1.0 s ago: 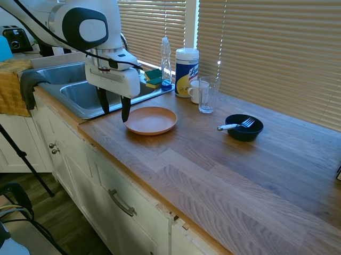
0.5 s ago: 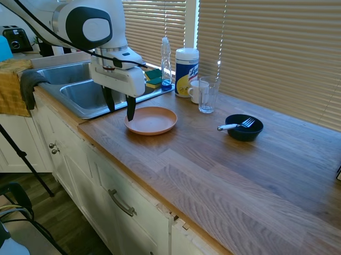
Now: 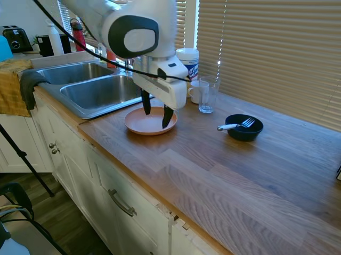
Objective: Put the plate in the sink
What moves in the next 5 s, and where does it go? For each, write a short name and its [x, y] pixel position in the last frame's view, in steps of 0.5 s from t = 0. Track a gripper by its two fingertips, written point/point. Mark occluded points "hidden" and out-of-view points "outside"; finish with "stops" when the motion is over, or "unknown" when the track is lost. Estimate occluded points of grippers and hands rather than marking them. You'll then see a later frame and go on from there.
orange plate: [151, 121] [151, 121] [151, 121] [151, 121] [150, 120] [148, 119] [147, 117] [136, 103] [117, 81] [110, 93] [108, 104]
gripper: [163, 123]/[148, 112] [175, 131]/[160, 117] [177, 128]/[161, 115] [176, 129]/[160, 116] [172, 128]/[161, 119] [170, 128]/[165, 123] [166, 125]/[166, 124] [165, 112]/[164, 112] [137, 82]/[137, 82] [121, 86]/[121, 86] [122, 102]/[122, 102]

